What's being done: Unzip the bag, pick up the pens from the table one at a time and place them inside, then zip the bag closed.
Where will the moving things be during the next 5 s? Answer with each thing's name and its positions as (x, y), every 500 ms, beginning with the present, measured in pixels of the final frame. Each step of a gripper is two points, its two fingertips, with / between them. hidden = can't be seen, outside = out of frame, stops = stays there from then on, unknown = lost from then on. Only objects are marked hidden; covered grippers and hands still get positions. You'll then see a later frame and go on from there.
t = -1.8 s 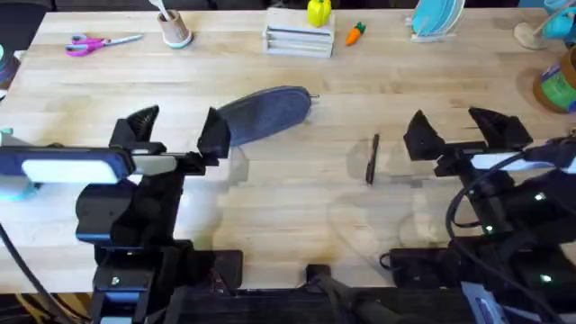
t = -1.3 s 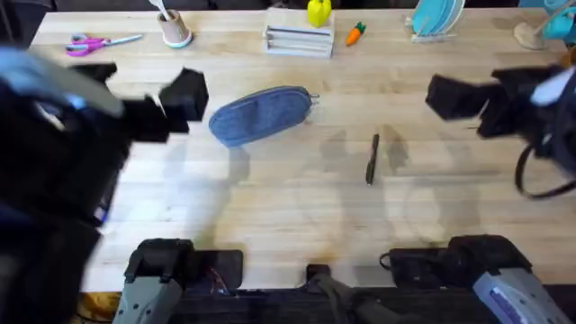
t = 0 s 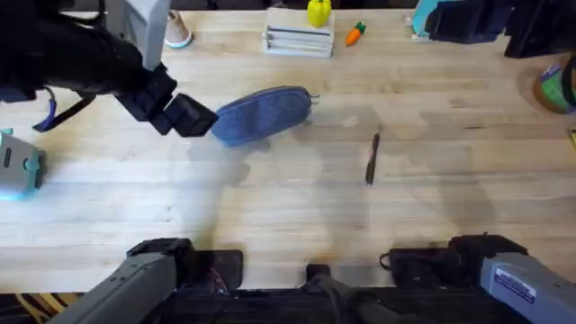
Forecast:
robot's left gripper: (170, 69)/(209, 108) (200, 90)/(214, 127) (220, 99)/(226, 132) (231, 104)/(234, 135) (232, 114)/(233, 119) stops
robot's right gripper: (432, 20)/(483, 19) (429, 22)/(479, 21) (427, 22)/(477, 21) (424, 23)/(473, 23) (424, 24)/(473, 24) (375, 41)/(406, 47) (324, 59)/(346, 67) (314, 75)/(332, 89) (306, 79)/(324, 91) (289, 82)/(306, 94) (298, 72)/(308, 90)

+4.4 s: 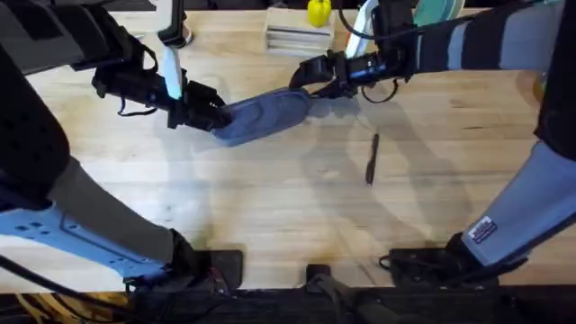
robot's right gripper: (292, 84)/(309, 94) (297, 72)/(308, 90) (299, 65)/(309, 85) (301, 70)/(318, 89) (316, 76)/(339, 77) (317, 76)/(335, 59) (322, 82)/(328, 42) (323, 91)/(322, 48) (319, 96)/(317, 54) (315, 112)/(311, 76) (308, 115)/(302, 86)

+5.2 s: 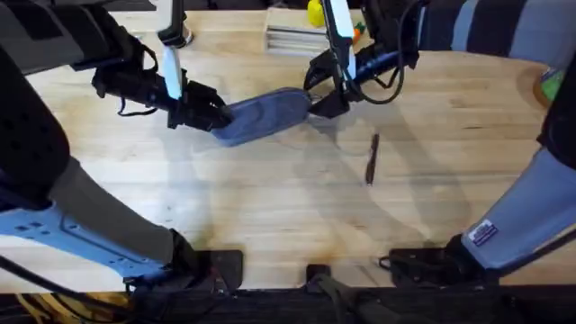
blue zippered pencil bag: (263, 116) (262, 116) (262, 116) (263, 112) (262, 103) (246, 97) (230, 100) (244, 106) (257, 112) (268, 117) (268, 117)
robot's right gripper: (307, 109)/(303, 92) (306, 103)/(305, 98) (306, 100)/(306, 100) (308, 89)/(308, 89) (301, 70)/(301, 69) (240, 53)/(240, 53) (210, 59)/(210, 59) (235, 59)/outside (294, 75)/(295, 39) (317, 75)/(325, 39) (325, 98)/(329, 64)

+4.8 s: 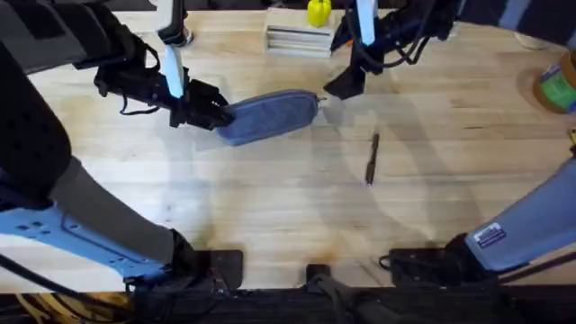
robot's right gripper: (323, 85)/(330, 50) (329, 108)/(325, 71) (318, 115)/(310, 78) (316, 108)/(312, 90) (314, 99)/(314, 99) (314, 90)/(314, 90) (306, 79)/(306, 79) (278, 77)/(278, 76) (311, 97)/(302, 53) (324, 99)/(317, 57) (319, 110)/(311, 72)

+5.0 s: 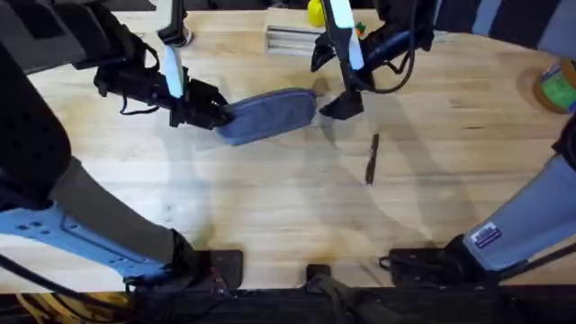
blue zippered pencil bag: (267, 116) (267, 116) (267, 116) (266, 116) (266, 116) (266, 115) (265, 112) (267, 110) (267, 112) (260, 111) (253, 110)
robot's right gripper: (319, 110)/(311, 72) (316, 107)/(309, 77) (309, 101)/(306, 88) (310, 100)/(307, 91) (311, 100)/(309, 93) (311, 97)/(311, 97) (311, 89)/(311, 89) (310, 68)/(309, 67) (296, 73)/(296, 73) (248, 71)/(248, 71) (207, 104)/(207, 104)

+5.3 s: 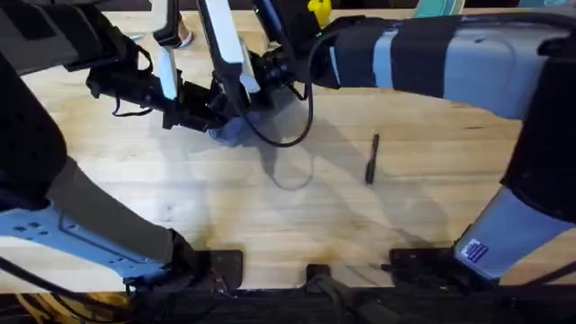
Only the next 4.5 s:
robot's left gripper: (229, 117)/(229, 117) (230, 117)/(230, 117) (230, 109)/(231, 122) (230, 100)/(234, 132) (182, 66)/(190, 101) (167, 53)/(178, 95) stops
robot's right gripper: (207, 103)/(207, 103) (244, 91)/(237, 43) (274, 92)/(272, 53) (270, 62)/(280, 29) (247, 33)/outside (245, 49)/outside (245, 35)/(245, 35) (257, 81)/(257, 81) (251, 103)/(251, 103) (255, 126)/(235, 93)

